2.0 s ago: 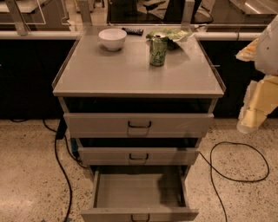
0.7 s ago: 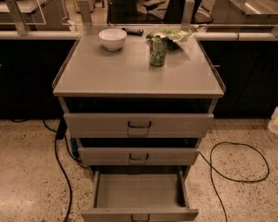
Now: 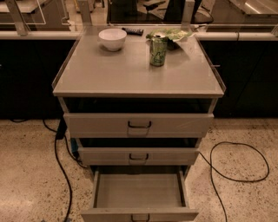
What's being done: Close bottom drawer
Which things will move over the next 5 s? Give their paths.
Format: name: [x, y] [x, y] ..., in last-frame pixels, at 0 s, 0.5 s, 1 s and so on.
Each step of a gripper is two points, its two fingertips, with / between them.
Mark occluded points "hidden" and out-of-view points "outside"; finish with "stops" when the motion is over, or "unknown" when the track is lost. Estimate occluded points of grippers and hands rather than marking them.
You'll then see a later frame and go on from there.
white gripper with yellow fingers: outside outside outside outside outside outside [272, 141]/[265, 179] [268, 145]/[261, 182] [274, 150]/[265, 188] [275, 167]/[265, 202] [268, 171]/[257, 205]

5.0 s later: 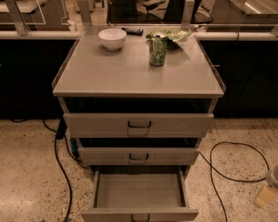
white gripper with yellow fingers: [268, 171]/[257, 205] [261, 169]/[248, 200] [256, 167]/[245, 199] [257, 173]/[247, 202] [259, 180]/[247, 209] [259, 186]/[246, 217] [251, 185]/[245, 220] [245, 192]/[245, 220] [239, 197]/[241, 220] [232, 202]/[234, 220] [221, 208]/[223, 220]

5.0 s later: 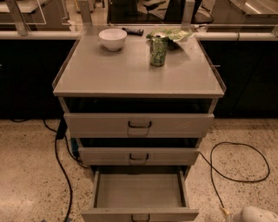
grey drawer with black handle: [139, 194] [139, 194] [139, 194] [139, 194] [139, 194] [139, 194] [139, 192] [139, 187] [139, 186] [139, 185] [139, 182]
white gripper with yellow fingers: [221, 208]/[223, 220] [218, 211]/[219, 220] outside outside outside [189, 215]/[188, 220] [189, 211]/[186, 220] [187, 207]/[182, 220] [184, 207]/[178, 220] [183, 204]/[175, 220] [182, 199]/[173, 220]

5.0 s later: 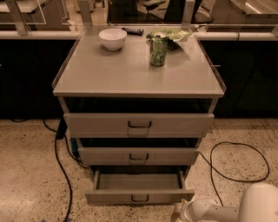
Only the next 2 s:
grey drawer with black handle: [139, 182] [139, 182] [139, 179] [139, 173] [139, 170]
white gripper with yellow fingers: [182, 199]/[173, 220] [184, 199]/[173, 220] [182, 195]/[171, 220] [181, 187]/[167, 213] [181, 182]/[165, 206]

